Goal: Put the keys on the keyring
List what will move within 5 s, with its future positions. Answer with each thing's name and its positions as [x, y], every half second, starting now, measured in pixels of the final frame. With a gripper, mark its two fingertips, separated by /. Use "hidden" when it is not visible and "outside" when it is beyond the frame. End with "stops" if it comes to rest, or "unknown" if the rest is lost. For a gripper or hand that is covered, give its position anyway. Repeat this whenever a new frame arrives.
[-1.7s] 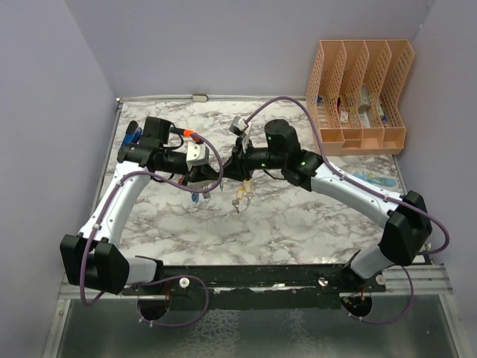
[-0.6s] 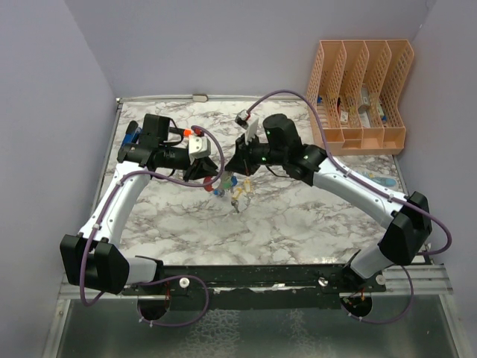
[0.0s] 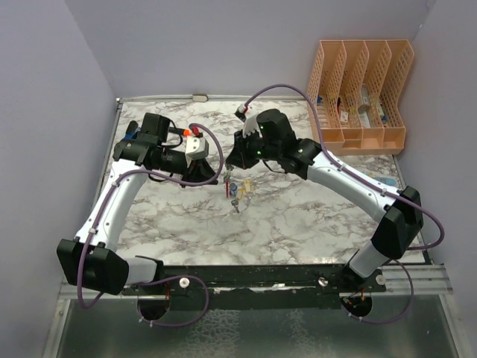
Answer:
red-handled keyring with tagged keys: [230, 184] hidden hidden [231, 166] [230, 168] [230, 171] [230, 171] [231, 171] [229, 172] [228, 173] [226, 174]
robot's left gripper: [219, 178]/[219, 182] [232, 197]/[229, 206] [238, 191]/[239, 199] [227, 180]/[231, 187] [218, 169]/[223, 175] [224, 164]/[228, 170] [224, 165]/[228, 172] [227, 164]/[231, 171] [226, 163]/[227, 164] [226, 164]/[226, 164] [223, 162]/[223, 163]

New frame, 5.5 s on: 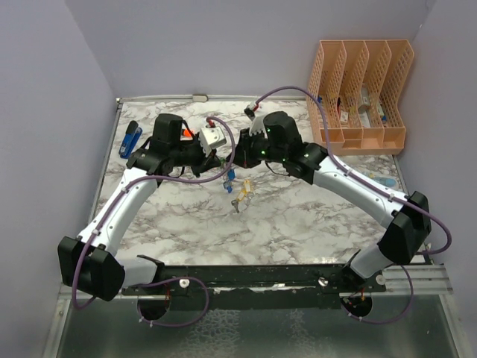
red-handled keyring with tagged keys: [224, 172] [218, 169] [218, 174] [218, 179] [220, 183] [224, 184] [227, 185] [229, 186] [231, 188] [233, 190] [231, 194]
robot's left gripper: [219, 162]/[220, 162] [220, 163]/[220, 164] [218, 174]/[218, 174] [217, 176]/[217, 177] [219, 177]/[219, 179] [216, 173]/[216, 179] [222, 160]/[221, 190] [233, 170]/[232, 189] [234, 176]/[233, 186] [231, 179]/[231, 187] [230, 185]/[230, 186]
robot's right gripper: [228, 159]/[228, 159] [229, 162]/[230, 161] [227, 169]/[227, 169] [227, 175]/[227, 175] [229, 178]/[229, 177] [233, 181]/[234, 180] stops

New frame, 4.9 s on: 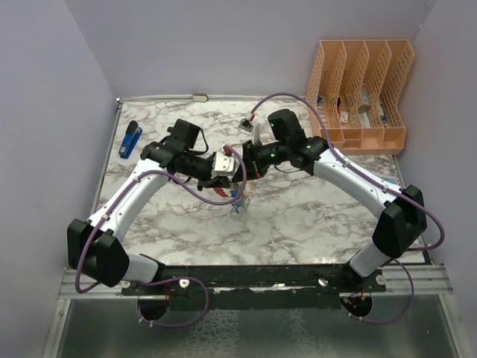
red-handled keyring with tagged keys: [231, 193] [230, 198] [230, 198] [231, 196] [232, 195] [233, 189] [233, 184] stops
robot's left gripper: [230, 185]/[230, 186] [228, 190]/[228, 191] [224, 206]/[224, 207] [223, 213]/[222, 214] [230, 189]/[229, 190] [231, 177]/[231, 178] [232, 171]/[233, 172] stops
robot's right gripper: [233, 180]/[233, 180] [231, 187]/[231, 186] [227, 204]/[227, 203] [224, 211]/[224, 211] [229, 182]/[233, 178] [243, 174]/[248, 173] [246, 174]/[249, 174] [242, 166]/[244, 167] [240, 166]/[243, 167] stops

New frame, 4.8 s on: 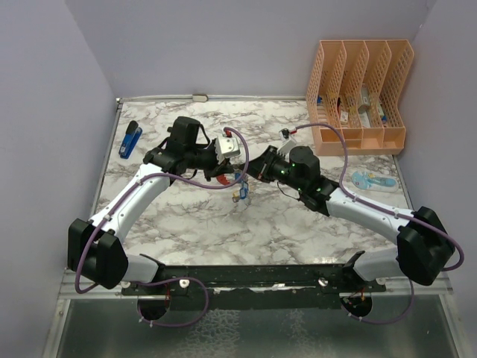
red-handled keyring with tagged keys: [234, 181] [234, 181] [234, 181] [234, 183] [234, 189] [234, 189] [234, 190] [236, 184] [237, 184] [236, 184] [226, 157]
robot's left gripper: [234, 170]/[234, 170] [234, 171]/[234, 172] [234, 171]/[234, 172] [233, 173]/[234, 174] [235, 178]/[235, 179] [238, 179]/[238, 180] [236, 172]/[237, 182] [224, 156]/[227, 168] [226, 164]/[228, 177] [231, 180]/[231, 181] [218, 148]/[218, 149]
robot's right gripper: [241, 166]/[241, 166] [237, 161]/[238, 161] [236, 163]/[239, 164] [237, 165]/[241, 165] [246, 186]/[259, 172] [238, 188]/[245, 177] [240, 183]/[241, 182] [242, 179]/[243, 178] [242, 180]/[243, 179] [241, 177]/[241, 176] [247, 174]/[259, 162]

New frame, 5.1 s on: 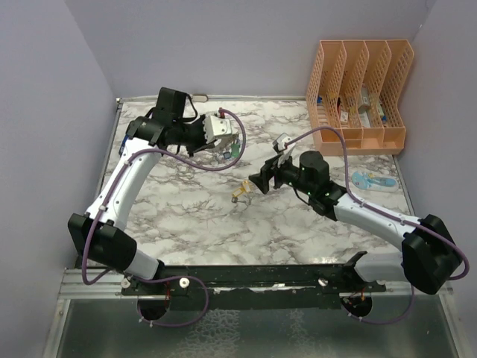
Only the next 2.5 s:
red-handled keyring with tagged keys: [224, 150] [200, 160] [198, 168] [196, 165] [194, 169] [194, 171]
robot's left gripper: [214, 145]/[214, 146] [193, 156]/[193, 157] [186, 159]/[186, 160] [184, 157]/[184, 161] [185, 155]/[185, 163] [182, 129]/[187, 142]
robot's right gripper: [250, 176]/[264, 162] [252, 174]/[272, 161] [250, 176]/[270, 164] [252, 174]/[273, 164] [259, 167]/[282, 159] [261, 168]/[285, 160]

